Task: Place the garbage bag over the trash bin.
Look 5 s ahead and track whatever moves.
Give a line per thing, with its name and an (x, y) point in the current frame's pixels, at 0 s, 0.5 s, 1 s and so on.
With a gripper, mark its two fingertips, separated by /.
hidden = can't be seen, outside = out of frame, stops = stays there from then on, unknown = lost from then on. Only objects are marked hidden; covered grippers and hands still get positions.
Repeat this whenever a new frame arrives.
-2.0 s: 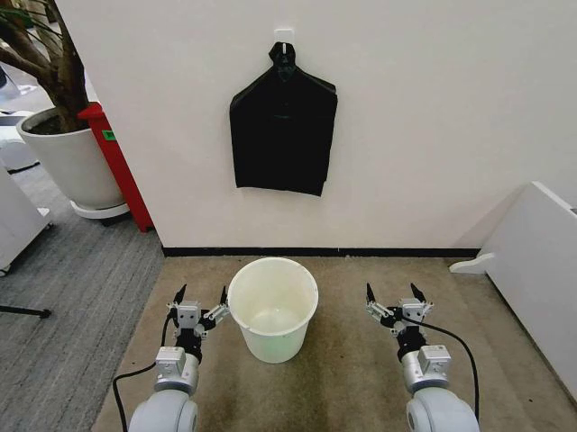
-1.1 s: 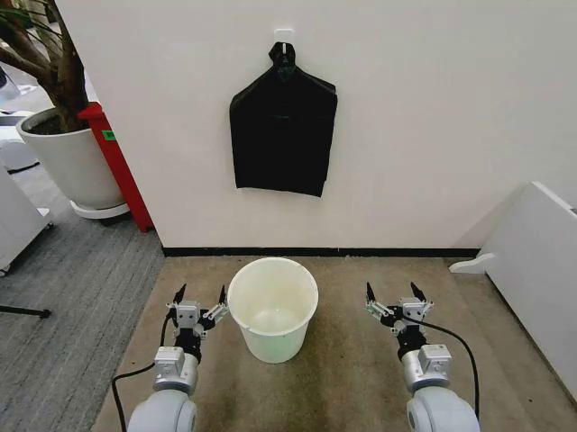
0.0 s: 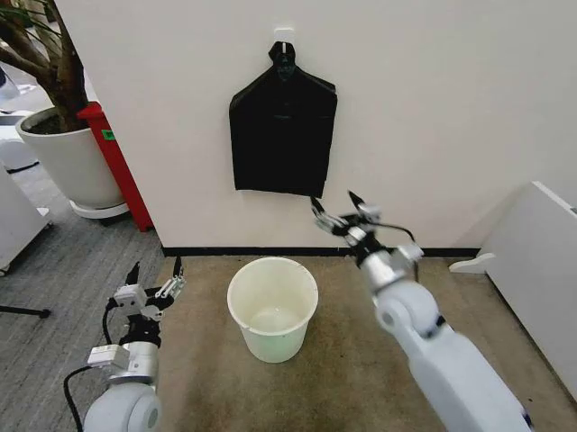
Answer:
robot's left gripper: (138, 265)/(176, 258) (138, 272)/(174, 264) (138, 273)/(174, 265) (133, 272)/(169, 264) (136, 273)/(172, 265) (135, 274)/(171, 266) stops
robot's right gripper: (345, 191)/(314, 195) (303, 122)/(270, 118) (292, 64)/(257, 50) (295, 55)/(261, 41) (292, 66)/(258, 52) (298, 72)/(266, 59) (293, 68)/(269, 58) (286, 65)/(276, 60) (283, 61)/(283, 61) (283, 67)/(283, 67) (278, 84)/(278, 84)

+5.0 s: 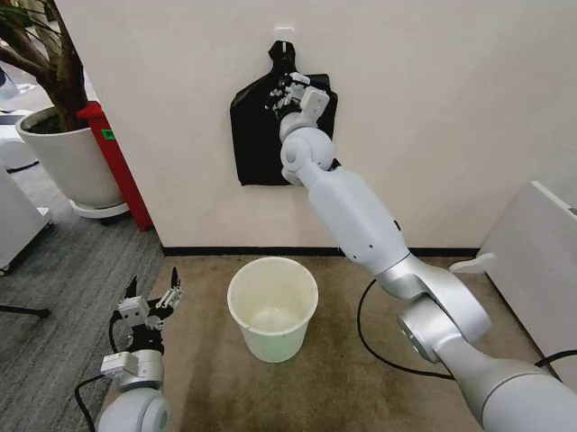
robot's right gripper: (278, 84)/(278, 84) (280, 100)/(280, 100) (276, 114)/(276, 114) (280, 130)/(280, 130) (281, 153)/(281, 153) (281, 173)/(281, 173) (281, 190)/(281, 190) (283, 198)/(282, 198) (285, 204)/(284, 204) (291, 196)/(286, 195) (310, 175)/(287, 173)

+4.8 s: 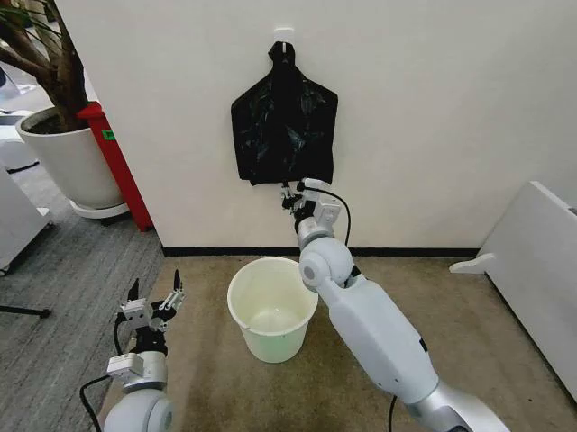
black garbage bag: (283, 129) (284, 129) (284, 129) (284, 129) (284, 129) (284, 129) (282, 129) (274, 129) (266, 130) stops
robot's left gripper: (138, 281)/(174, 273) (136, 275)/(172, 267) (145, 246)/(180, 240) (168, 158)/(198, 159) (229, 121)/(256, 121) (254, 126)/(282, 129) (259, 128)/(284, 133) (252, 127)/(259, 128) (232, 128)/(232, 128) (236, 123)/(236, 123) (234, 119)/(234, 119)
robot's right gripper: (299, 184)/(285, 181) (326, 179)/(292, 178) (341, 140)/(302, 140) (330, 90)/(290, 95) (329, 99)/(292, 106) (328, 95)/(290, 101) (335, 93)/(296, 100) (328, 102)/(290, 109) (314, 101)/(278, 109) (301, 109)/(269, 116) (300, 114)/(283, 117)

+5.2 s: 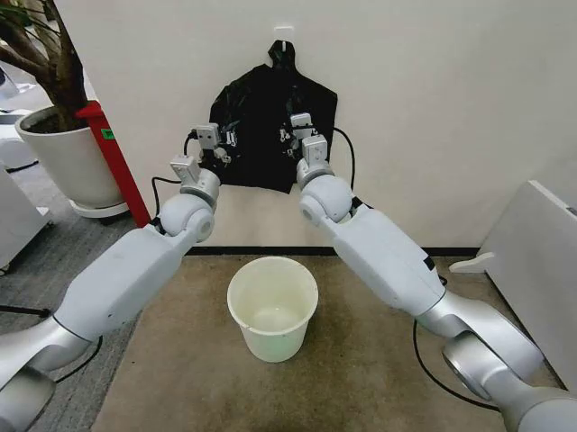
black garbage bag: (261, 129) (262, 130) (264, 127) (268, 151) (272, 176) (276, 199) (279, 221) (281, 242) (282, 261) (280, 276) (277, 291)
robot's left gripper: (234, 118)/(234, 118) (233, 119)/(233, 119) (230, 119)/(230, 119) (236, 139)/(236, 139) (238, 158)/(238, 158) (246, 200)/(246, 199) (254, 223)/(254, 223) (256, 237)/(257, 237) (266, 249)/(266, 249) (257, 268)/(257, 268) (249, 289)/(249, 289)
robot's right gripper: (295, 115)/(286, 116) (291, 111)/(291, 111) (295, 99)/(295, 99) (302, 106)/(302, 106) (309, 131)/(309, 131) (310, 153)/(310, 153) (310, 179)/(310, 179) (300, 206)/(299, 206) (309, 212)/(309, 212) (308, 239)/(307, 239) (312, 267)/(312, 267)

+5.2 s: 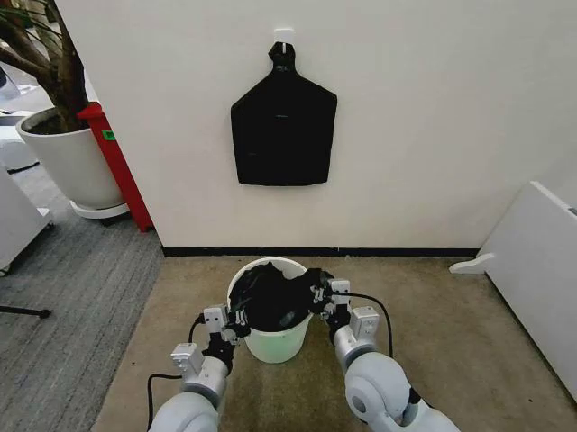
black garbage bag: (276, 296) (273, 310) (271, 320) (270, 320) (271, 315) (271, 318) (271, 321) (268, 321) (265, 319) (263, 317) (260, 313)
robot's left gripper: (244, 298)/(244, 298) (237, 311)/(238, 311) (228, 317)/(228, 317) (226, 316)/(226, 316) (219, 316)/(219, 316) (215, 320)/(215, 320) (220, 319)/(220, 319) (219, 319)/(219, 319) (215, 322)/(215, 322) (213, 319)/(213, 319) (210, 310)/(210, 310)
robot's right gripper: (316, 278)/(316, 278) (317, 304)/(317, 304) (315, 310)/(315, 310) (313, 313)/(313, 313) (320, 307)/(320, 307) (321, 317)/(321, 317) (321, 323)/(321, 323) (320, 325)/(320, 325) (320, 323)/(320, 323) (322, 322)/(322, 322) (324, 309)/(324, 309)

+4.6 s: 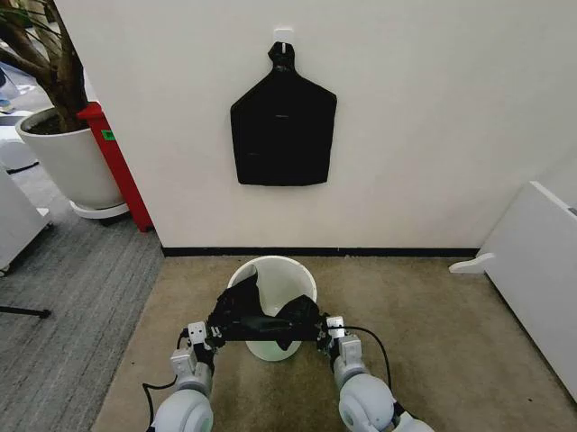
robot's left gripper: (213, 317)/(213, 317) (208, 310)/(208, 310) (196, 302)/(196, 302) (202, 309)/(203, 309) (201, 306)/(207, 305) (182, 298)/(208, 291) (172, 311)/(207, 300) (169, 314)/(205, 303) (170, 316)/(203, 302) (186, 321)/(220, 311) (191, 319)/(227, 311)
robot's right gripper: (323, 319)/(323, 319) (324, 309)/(324, 309) (326, 306)/(325, 306) (328, 306)/(328, 306) (332, 307)/(327, 307) (337, 311)/(314, 315) (343, 311)/(311, 316) (343, 311)/(310, 315) (335, 311)/(302, 314) (338, 297)/(305, 302) (334, 306)/(301, 312)

